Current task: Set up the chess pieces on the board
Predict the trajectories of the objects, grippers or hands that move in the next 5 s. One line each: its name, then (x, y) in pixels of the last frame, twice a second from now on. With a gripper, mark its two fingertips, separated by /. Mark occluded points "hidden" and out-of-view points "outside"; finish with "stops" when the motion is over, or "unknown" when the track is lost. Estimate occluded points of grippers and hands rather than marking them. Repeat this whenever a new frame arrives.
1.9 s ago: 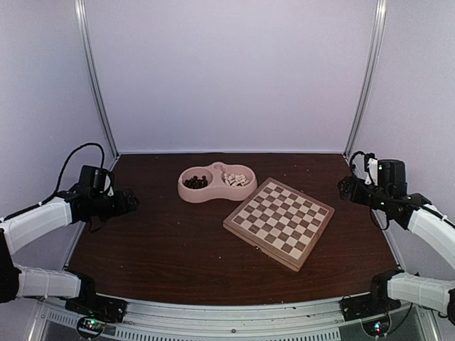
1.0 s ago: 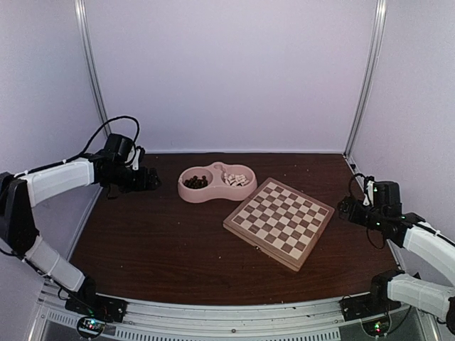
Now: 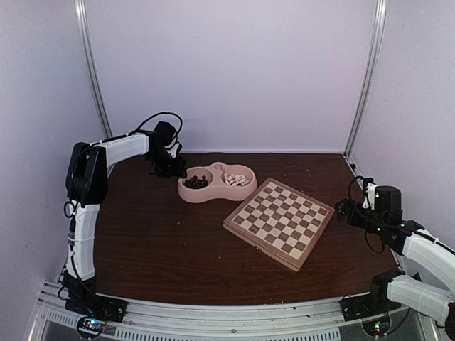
pink double bowl: (217, 183) (213, 184) (209, 190) (206, 197) stops
white chess piece: (240, 181) (235, 181) (230, 183) (226, 186) stops
white chess pawn: (235, 180) (231, 180) (226, 182) (221, 186) stops
robot's left gripper: (172, 177)/(187, 177) (172, 185)/(185, 186) (167, 200)/(181, 203) (161, 196)/(177, 199) (190, 177)/(202, 180) (201, 179)/(209, 181) (206, 183)/(214, 185) (210, 184)/(217, 186) (213, 185)/(216, 185) (210, 171)/(213, 171) (213, 172)/(215, 172)

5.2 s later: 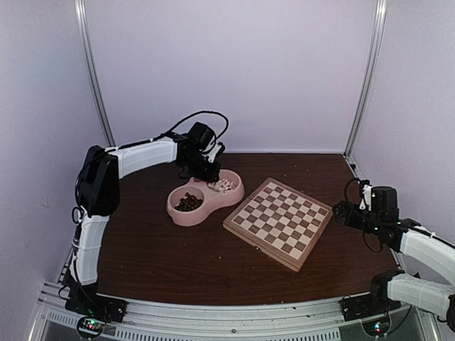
pink double bowl: (205, 198) (200, 203) (196, 207) (193, 209) (191, 210) (189, 211) stops
wooden chessboard: (279, 223) (279, 223) (279, 223) (279, 223) (279, 223) (278, 224) (273, 228) (265, 236) stops
white chess piece: (225, 186) (223, 193) (220, 199) (218, 202) (216, 204) (215, 205) stops
white chess pawn: (221, 186) (218, 193) (215, 199) (213, 202) (212, 204) (211, 205) stops
robot's left gripper: (216, 179)/(218, 180) (209, 194)/(211, 195) (204, 202)/(206, 203) (203, 199)/(205, 199) (202, 205)/(204, 206) (202, 206)/(204, 207) (204, 201)/(206, 201) (205, 198)/(207, 199) (207, 196)/(209, 197) stops
robot's right gripper: (332, 208)/(354, 214) (333, 207)/(354, 214) (333, 206)/(354, 212) (332, 207)/(353, 214) (325, 209)/(346, 214) (308, 192)/(327, 197) (291, 205)/(307, 207) (285, 196)/(300, 194) (224, 200)/(233, 196) (212, 198)/(219, 196) (211, 201)/(217, 199)

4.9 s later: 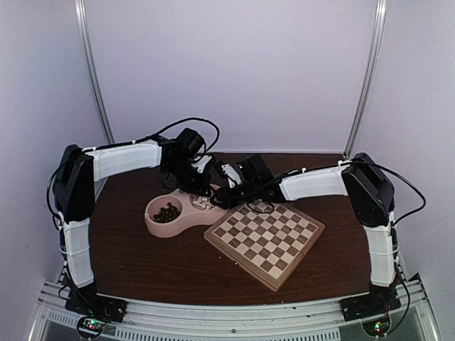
white chess piece: (212, 204) (213, 203) (214, 203) (217, 201) (224, 198) (224, 200) (219, 197) (214, 189) (224, 197) (224, 205) (222, 207)
white chess pawn: (208, 204) (208, 204) (208, 204) (208, 204) (208, 204) (208, 204) (208, 201) (210, 189) (218, 197) (217, 206) (215, 207)
robot's left gripper: (208, 195)/(210, 196) (208, 194)/(210, 195) (206, 195)/(209, 196) (202, 193)/(205, 193) (199, 204)/(206, 205) (197, 192)/(207, 195) (193, 191)/(203, 195) (187, 187)/(199, 199) (200, 196)/(203, 215) (209, 196)/(209, 210) (213, 201)/(212, 213)
robot's right gripper: (211, 201)/(217, 199) (212, 202)/(216, 201) (215, 202)/(217, 201) (217, 201)/(219, 201) (228, 198)/(230, 198) (228, 199)/(231, 199) (223, 196)/(225, 196) (220, 186)/(222, 186) (231, 196)/(233, 196) (230, 203)/(232, 203) (228, 205)/(230, 205)

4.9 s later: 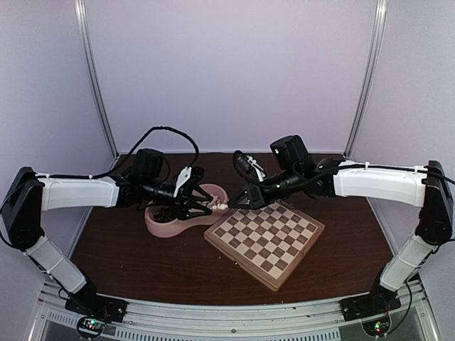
white chess piece: (223, 207) (221, 207) (222, 206) (244, 228) hidden hidden hidden hidden hidden hidden hidden
white chess pawn: (215, 207) (215, 207) (215, 208) (211, 217) (207, 224) (207, 224) (208, 223) (209, 223) (209, 224) stops
robot's left gripper: (212, 200)/(211, 213) (216, 203)/(215, 213) (216, 210)/(215, 212) (210, 219)/(210, 221) (204, 226)/(204, 229) (203, 225)/(203, 228) (204, 225)/(204, 227) (205, 224)/(205, 227) (206, 225)/(206, 227) stops
robot's right gripper: (229, 205)/(230, 205) (227, 206)/(228, 206) (226, 204)/(228, 204) (241, 219)/(243, 218) (274, 255)/(277, 254) (276, 265)/(279, 263) (275, 268)/(277, 267) (276, 269)/(278, 267) (273, 271)/(280, 266) (275, 272)/(280, 268) (270, 265)/(283, 255)

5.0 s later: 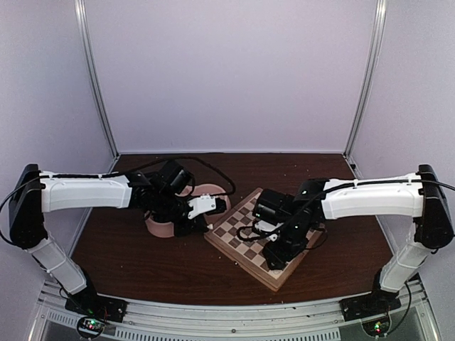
white chess pawn: (210, 227) (216, 227) hidden hidden hidden hidden (219, 232) (219, 232) hidden hidden hidden
robot's left gripper: (206, 228)/(207, 230) (211, 227)/(211, 229) (217, 227)/(216, 230) (215, 229)/(214, 232) (218, 226)/(215, 236) (222, 201)/(220, 231) (190, 179)/(212, 200) (205, 210)/(223, 220) (210, 223)/(224, 229) (215, 229)/(224, 232) (219, 232)/(221, 233)
robot's right gripper: (270, 268)/(283, 258) (290, 230)/(304, 222) (321, 211)/(337, 207) (320, 211)/(336, 207) (321, 211)/(337, 207) (320, 211)/(336, 208) (292, 217)/(310, 210) (283, 213)/(301, 206) (288, 209)/(306, 203) stops

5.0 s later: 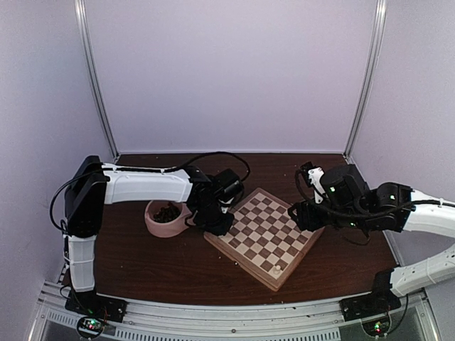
robot's left gripper: (219, 232)/(221, 233) (245, 241)/(247, 242) (266, 256)/(267, 258) (272, 256)/(274, 258) (269, 251)/(278, 258) (265, 237)/(275, 245) (247, 226)/(258, 233) (230, 219)/(242, 224) (222, 212)/(234, 217) stops
robot's right gripper: (289, 211)/(307, 205) (295, 210)/(312, 204) (312, 208)/(329, 205) (313, 209)/(331, 206) (313, 209)/(331, 206) (312, 210)/(330, 207) (307, 215)/(324, 212) (284, 234)/(297, 229) (269, 248)/(277, 243) (269, 254)/(276, 250) (269, 257)/(275, 253)

